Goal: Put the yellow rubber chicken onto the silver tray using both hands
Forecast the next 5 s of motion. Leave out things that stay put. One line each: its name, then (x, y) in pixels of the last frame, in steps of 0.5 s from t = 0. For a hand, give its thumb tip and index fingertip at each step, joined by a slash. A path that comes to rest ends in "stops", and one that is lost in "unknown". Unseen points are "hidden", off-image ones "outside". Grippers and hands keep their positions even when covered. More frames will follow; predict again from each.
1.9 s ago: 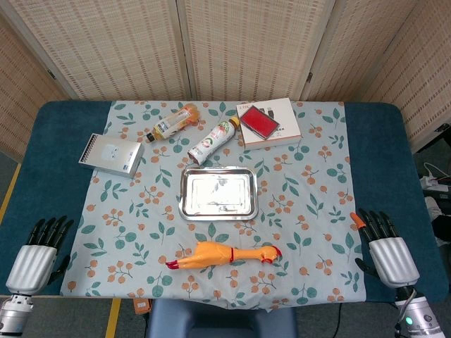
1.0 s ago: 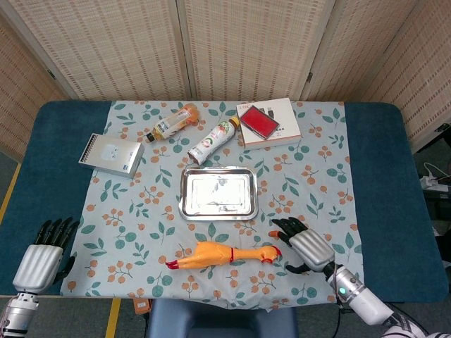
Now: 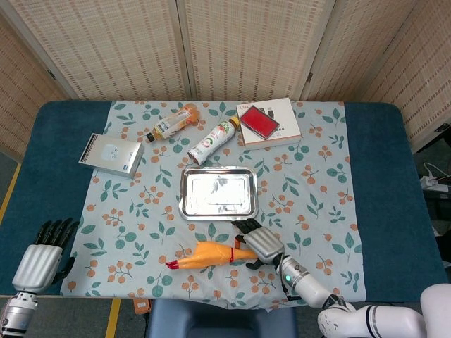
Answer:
yellow rubber chicken: (222, 255) (221, 258) (218, 257) (216, 256) (218, 242) (207, 238) (193, 236) (187, 233) (186, 232) (185, 232) (187, 236)
left robot hand: (73, 258)/(78, 223) (74, 258)/(79, 223) (74, 259)/(80, 224) (77, 260)/(84, 225) (118, 274)/(128, 235) (149, 268)/(160, 228) (167, 253)/(174, 215) (169, 246)/(174, 208) (174, 249)/(179, 211) (172, 244)/(178, 210) (172, 246)/(177, 221)
right robot hand: (247, 265)/(237, 247) (246, 261)/(241, 249) (244, 255)/(241, 244) (240, 256)/(240, 246) (243, 244)/(243, 233) (233, 240)/(232, 229) (218, 240)/(218, 228) (213, 239)/(213, 227) stops

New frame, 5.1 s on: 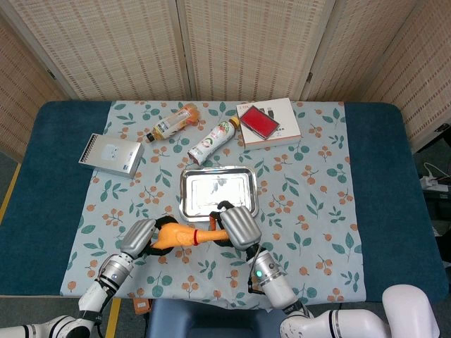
yellow rubber chicken: (187, 237) (190, 241) (191, 241) (189, 240) (189, 243) (194, 242) (204, 230) (215, 207) (216, 202) (219, 201) (223, 201)
left robot hand: (173, 247)/(177, 223) (178, 253)/(184, 221) (183, 257)/(188, 218) (181, 250)/(186, 225) (181, 251)/(186, 233) (183, 262)/(191, 224) (163, 238)/(167, 194) (139, 228)/(139, 184) (133, 227)/(134, 185) stops
right robot hand: (213, 241)/(212, 230) (216, 242)/(215, 231) (217, 243)/(216, 232) (215, 244)/(214, 233) (215, 246)/(214, 235) (221, 242)/(221, 231) (232, 232)/(233, 221) (240, 213)/(243, 202) (238, 209)/(243, 197) (241, 208)/(241, 175) (245, 206)/(242, 166)

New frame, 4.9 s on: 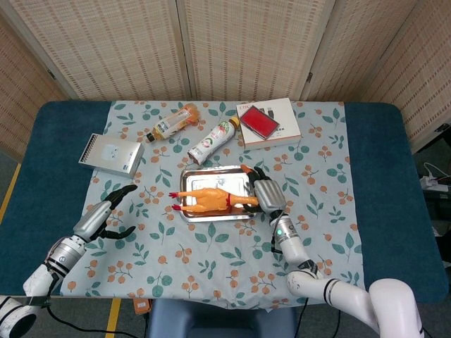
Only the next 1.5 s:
left robot hand: (135, 227)/(137, 187) (133, 229)/(136, 188) (104, 242)/(107, 202) (58, 256)/(58, 218)
right robot hand: (244, 206)/(242, 166) (248, 208)/(244, 165) (287, 229)/(278, 183) (356, 255)/(357, 208)

